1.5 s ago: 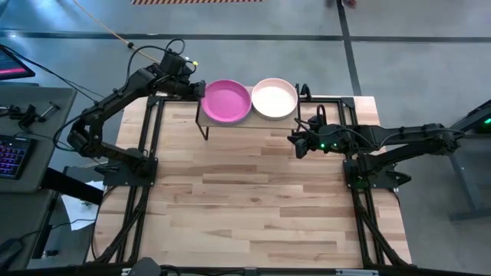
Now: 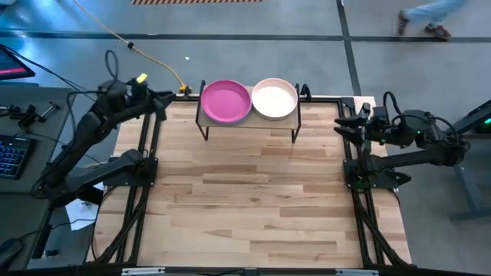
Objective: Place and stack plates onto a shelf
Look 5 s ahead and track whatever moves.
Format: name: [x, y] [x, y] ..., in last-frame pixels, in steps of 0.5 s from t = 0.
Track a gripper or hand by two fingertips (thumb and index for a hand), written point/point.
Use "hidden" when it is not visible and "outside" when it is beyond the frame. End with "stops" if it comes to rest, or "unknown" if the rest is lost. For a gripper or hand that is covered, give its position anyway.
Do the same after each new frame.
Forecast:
robot's left gripper: [173, 92]/[176, 95] [188, 105]/[190, 108] [191, 121]/[192, 124] [197, 138]/[197, 142] [200, 150]/[199, 154] [200, 154]/[200, 158] [200, 156]/[199, 159] [199, 155]/[199, 159] [196, 151]/[195, 154] stops
robot's right gripper: [332, 129]/[333, 122] [332, 138]/[332, 131] [319, 144]/[319, 138] [313, 149]/[313, 143] [307, 153]/[307, 148] [306, 155]/[306, 150] [306, 155]/[306, 150] [306, 154]/[306, 149] [307, 143]/[308, 139] stops

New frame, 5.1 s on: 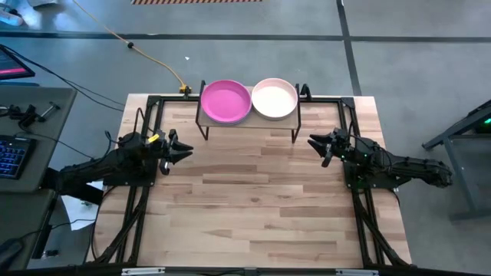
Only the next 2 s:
gloved human hand: outside outside [1, 240]/[7, 230] [3, 243]/[12, 237] [5, 248]/[16, 241]

